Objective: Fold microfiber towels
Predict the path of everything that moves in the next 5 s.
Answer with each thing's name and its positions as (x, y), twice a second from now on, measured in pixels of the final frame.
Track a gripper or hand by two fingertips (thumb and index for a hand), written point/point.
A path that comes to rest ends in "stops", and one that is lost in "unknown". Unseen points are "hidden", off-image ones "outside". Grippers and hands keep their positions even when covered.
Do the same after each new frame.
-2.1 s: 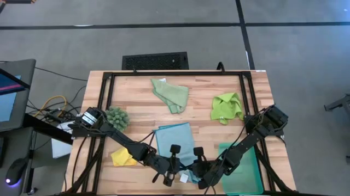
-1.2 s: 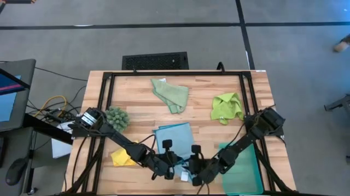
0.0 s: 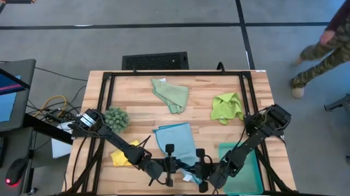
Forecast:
passerby's hand: (320, 39)/(322, 44) (319, 96)/(320, 100) outside outside outside outside outside outside outside outside outside
robot's left gripper: (186, 165)/(186, 165) (188, 167)/(188, 168) (188, 165)/(187, 172) (184, 161)/(183, 168) (185, 160)/(184, 168) (191, 153)/(190, 160) (192, 148)/(191, 158) (191, 145)/(191, 155) (193, 152)/(191, 161) (189, 159)/(187, 165) (180, 174)/(180, 174)
robot's right gripper: (185, 169)/(185, 168) (185, 167)/(185, 167) (186, 167)/(186, 167) (186, 167)/(186, 166) (189, 164)/(189, 163) (191, 162)/(191, 162) (191, 162)/(191, 162) (191, 163)/(191, 162) (192, 163)/(192, 162) (193, 165)/(193, 161) (199, 157)/(201, 149)

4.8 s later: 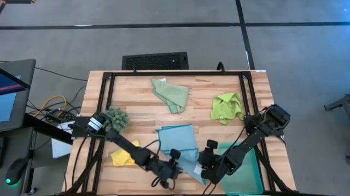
robot's left gripper: (183, 170)/(183, 171) (182, 165)/(182, 166) (184, 164)/(184, 164) (184, 159)/(183, 160) (187, 153)/(187, 159) (191, 148)/(190, 157) (192, 149)/(191, 157) (193, 151)/(192, 159) (196, 151)/(195, 160) (196, 149)/(195, 158) (197, 150)/(196, 157)
robot's right gripper: (198, 160)/(199, 152) (199, 157)/(200, 150) (198, 148)/(200, 144) (193, 153)/(193, 149) (193, 157)/(193, 153) (194, 158)/(194, 155) (199, 150)/(200, 146) (198, 152)/(199, 148) (195, 155)/(196, 152) (200, 160)/(200, 156) (203, 159)/(203, 155)

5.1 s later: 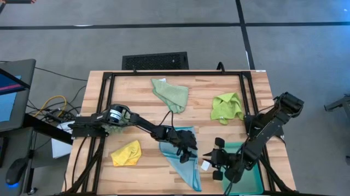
blue microfiber towel: (180, 154) (181, 158) (181, 159) (181, 160) (181, 161) (182, 161) (182, 159) (182, 159) (182, 159) (185, 156) (190, 151)
robot's left gripper: (197, 151)/(196, 158) (197, 159)/(196, 166) (194, 166)/(193, 170) (193, 165)/(193, 166) (189, 168)/(189, 169) (185, 168)/(185, 169) (183, 166)/(181, 171) (187, 167)/(184, 173) (187, 167)/(185, 171) (188, 165)/(188, 165) (188, 164)/(188, 164)
robot's right gripper: (203, 159)/(203, 155) (203, 159)/(203, 155) (203, 159)/(203, 155) (201, 156)/(202, 152) (191, 151)/(192, 148) (195, 147)/(195, 147) (198, 145)/(199, 144) (199, 145)/(199, 144) (199, 145)/(199, 145) (203, 142)/(204, 141) (206, 142)/(208, 137)

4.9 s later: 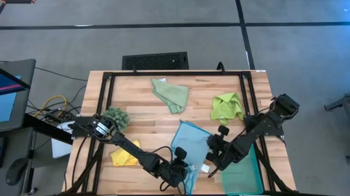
robot's left gripper: (188, 165)/(188, 165) (186, 162)/(186, 162) (187, 163)/(186, 163) (175, 153)/(174, 159) (184, 159)/(182, 164) (186, 164)/(184, 167) (186, 158)/(185, 158) (185, 166)/(185, 166) (186, 165)/(183, 169) (191, 161)/(188, 165) (190, 160)/(188, 163)
robot's right gripper: (207, 140)/(208, 137) (194, 162)/(194, 152) (188, 162)/(188, 158) (189, 160)/(189, 160) (190, 161)/(190, 160) (190, 161)/(190, 160) (190, 160)/(190, 160) (191, 163)/(191, 162) (193, 163)/(193, 163) stops

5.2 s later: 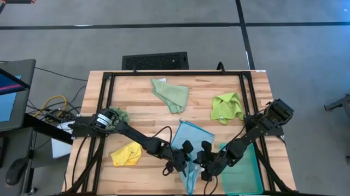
robot's left gripper: (190, 160)/(189, 160) (187, 166)/(187, 166) (187, 160)/(187, 160) (186, 161)/(186, 161) (186, 163)/(186, 163) (187, 165)/(187, 165) (188, 163)/(188, 164) (190, 163)/(188, 166) (191, 162)/(187, 166) (188, 159)/(185, 164) (188, 159)/(186, 164)
robot's right gripper: (194, 162)/(194, 162) (190, 161)/(190, 161) (190, 167)/(190, 166) (190, 167)/(190, 166) (189, 166)/(189, 165) (189, 166)/(189, 165) (189, 166)/(189, 166) (189, 166)/(189, 166) (189, 166)/(189, 166) (194, 162)/(194, 161) (199, 157)/(200, 153)

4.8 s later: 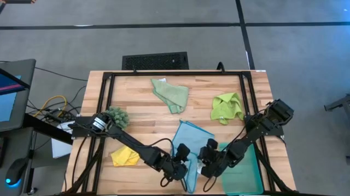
blue microfiber towel: (191, 151) (191, 151) (191, 152) (191, 152) (189, 156) (188, 159) (188, 159) (188, 158) (189, 157) (189, 158) (191, 158)
robot's left gripper: (188, 160)/(185, 165) (184, 150)/(182, 155) (177, 134)/(176, 139) (176, 134)/(175, 139) (172, 148)/(170, 153) (177, 153)/(175, 158) (179, 150)/(178, 156) (186, 160)/(185, 166) (191, 161)/(189, 167) (194, 159)/(194, 165) (198, 156)/(199, 161)
robot's right gripper: (198, 158)/(198, 156) (201, 156)/(203, 150) (190, 161)/(191, 156) (188, 165)/(188, 162) (192, 159)/(192, 159) (197, 162)/(197, 162) (197, 157)/(197, 157) (200, 153)/(200, 153) (205, 172)/(205, 172) (208, 190)/(208, 189) (207, 190)/(207, 189)

